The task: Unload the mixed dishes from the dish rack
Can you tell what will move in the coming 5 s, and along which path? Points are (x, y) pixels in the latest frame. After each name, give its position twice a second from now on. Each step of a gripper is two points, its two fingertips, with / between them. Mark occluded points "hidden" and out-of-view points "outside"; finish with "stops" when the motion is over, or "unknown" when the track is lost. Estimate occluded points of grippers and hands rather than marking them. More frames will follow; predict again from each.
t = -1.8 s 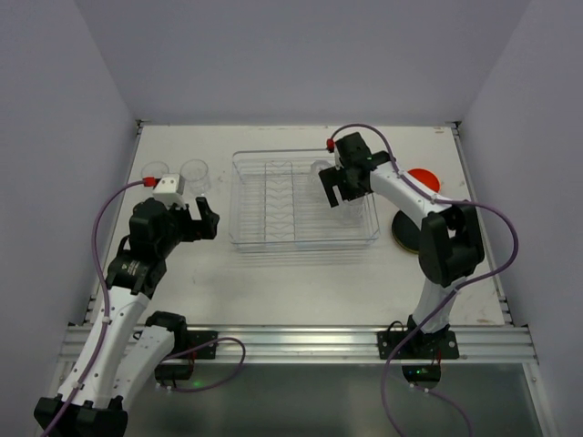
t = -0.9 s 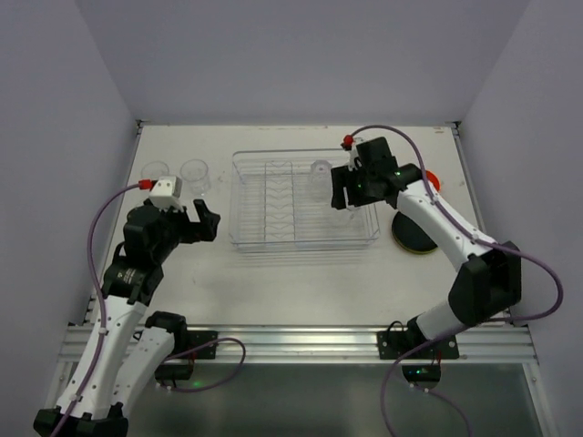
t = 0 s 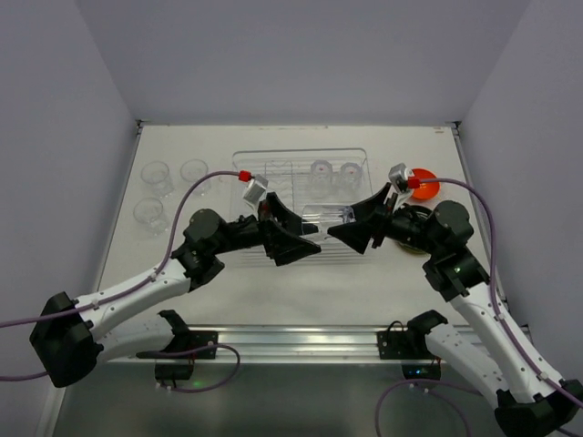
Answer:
clear drinking glass: (327, 222) hidden hidden hidden (189, 216) stops
robot's left gripper: (317, 227)/(320, 246) (318, 240)/(318, 240) (189, 160)/(190, 160) (199, 200)/(200, 200) (203, 215)/(204, 215) (191, 215)/(213, 214) (173, 190)/(208, 186) (166, 213)/(200, 208) (164, 212)/(198, 207) (169, 212)/(203, 208) (173, 212)/(206, 208)
robot's right gripper: (330, 228)/(339, 211) (332, 239)/(341, 211) (359, 193)/(388, 196) (372, 189)/(402, 196) (371, 191)/(401, 198) (371, 192)/(400, 199) (358, 197)/(387, 201) (345, 194)/(375, 197) (319, 163)/(351, 162) (307, 166)/(337, 163) (306, 169)/(334, 165)

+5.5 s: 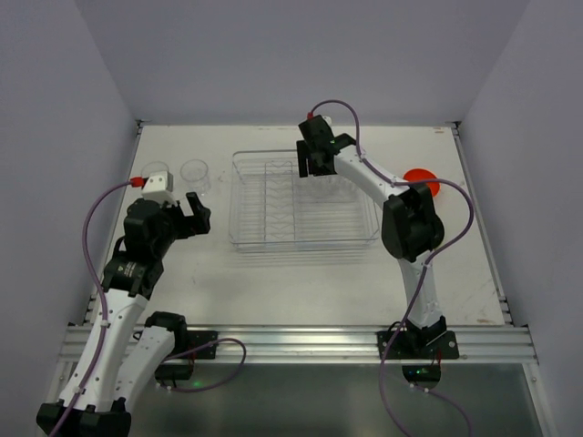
clear drinking glass: (320, 178) (320, 178) (323, 173) (326, 191) (321, 210) hidden hidden (146, 257) stops
robot's left gripper: (175, 213)/(208, 210) (175, 213)/(208, 210) (188, 208)/(219, 209) (292, 207)/(299, 223) (319, 222)/(319, 225) (272, 190)/(273, 191) (157, 230)/(158, 230) (154, 252)/(155, 251) (159, 255)/(161, 254) (140, 251)/(168, 237) (134, 208)/(169, 193)
robot's right gripper: (308, 174)/(332, 171) (308, 174)/(330, 172) (314, 168)/(337, 167) (331, 193)/(348, 185) (327, 222)/(336, 205) (343, 176)/(372, 177) (363, 181)/(396, 187) (367, 181)/(401, 187) (367, 182)/(401, 187) (364, 183)/(397, 187) (350, 190)/(382, 192)

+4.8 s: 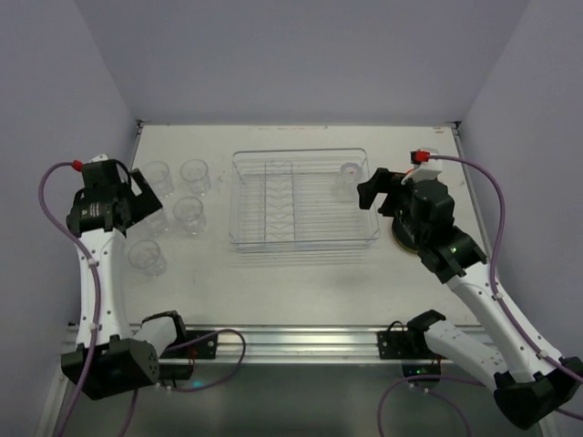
clear drinking glass: (349, 181) (349, 181) (349, 181) (349, 181) (349, 185) (350, 191) (341, 201) (330, 217) (303, 215) (267, 200) hidden
robot's left gripper: (121, 225)/(154, 206) (180, 221)/(213, 216) (174, 218)/(208, 215) (176, 218)/(210, 215) (177, 219)/(210, 215) (178, 219)/(211, 216) (240, 202)/(256, 212) (307, 221)/(304, 241) (320, 236)/(320, 237) (247, 226)/(247, 226) (193, 246)/(193, 246)
robot's right gripper: (360, 185)/(392, 188) (340, 188)/(372, 189) (332, 168)/(363, 167) (335, 170)/(364, 168) (334, 175)/(359, 174) (334, 179)/(356, 178) (332, 184)/(351, 183) (331, 219)/(338, 205) (336, 234)/(341, 208) (354, 191)/(382, 195) (365, 191)/(395, 196)

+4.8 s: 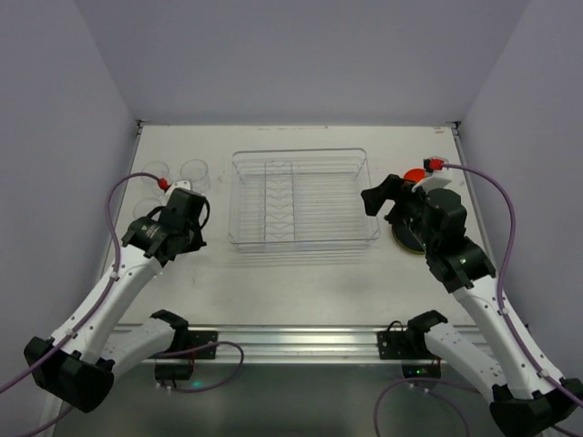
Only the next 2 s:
robot's left gripper: (193, 242)/(193, 242) (201, 249)/(201, 249) (187, 251)/(211, 249) (126, 220)/(166, 210) (89, 248)/(133, 237)
robot's right gripper: (364, 191)/(394, 196) (363, 194)/(393, 198) (362, 195)/(392, 198) (378, 211)/(410, 210) (450, 251)/(489, 249)

